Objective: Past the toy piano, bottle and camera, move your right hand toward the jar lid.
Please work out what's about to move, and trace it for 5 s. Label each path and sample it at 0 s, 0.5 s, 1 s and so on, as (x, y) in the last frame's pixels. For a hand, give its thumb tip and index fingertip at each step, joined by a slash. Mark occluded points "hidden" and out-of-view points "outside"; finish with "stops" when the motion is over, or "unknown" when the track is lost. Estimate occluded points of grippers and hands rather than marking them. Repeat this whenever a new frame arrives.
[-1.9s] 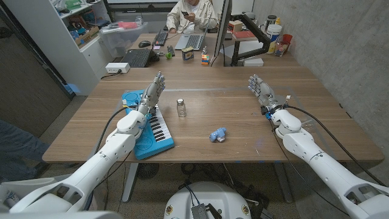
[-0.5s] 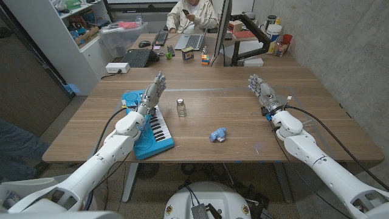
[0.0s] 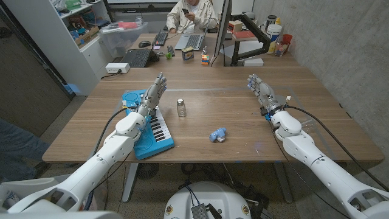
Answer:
right robot hand: (254, 80)/(253, 74) (253, 79)/(252, 73) (252, 78)/(250, 72) (251, 77)/(250, 71) (251, 76)/(251, 71) (252, 75)/(253, 69) (253, 73)/(254, 68) (255, 72)/(256, 67) (257, 71)/(257, 66) (258, 70)/(258, 64) (258, 68)/(259, 63)

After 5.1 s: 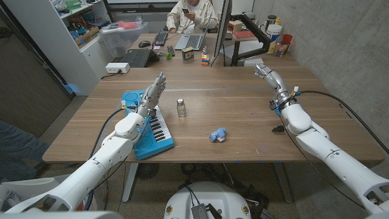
right robot hand: (258, 68)/(259, 63) (257, 67)/(258, 62) (257, 66)/(258, 61) (255, 66)/(257, 60) (253, 67)/(256, 61) (252, 68)/(256, 62) (252, 69)/(258, 64) (252, 72)/(258, 65) (253, 73)/(259, 67) stops

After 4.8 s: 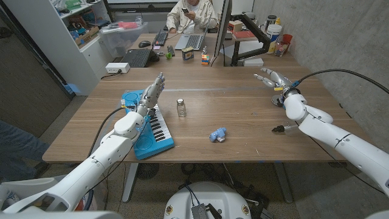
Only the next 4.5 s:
right robot hand: (254, 75)/(261, 69) (256, 76)/(263, 71) (257, 78)/(265, 72) (259, 79)/(267, 73) (261, 81)/(268, 74) (262, 83)/(269, 75) (264, 86)/(270, 77) (265, 88)/(272, 80) (266, 90)/(273, 83) (266, 92)/(273, 85)

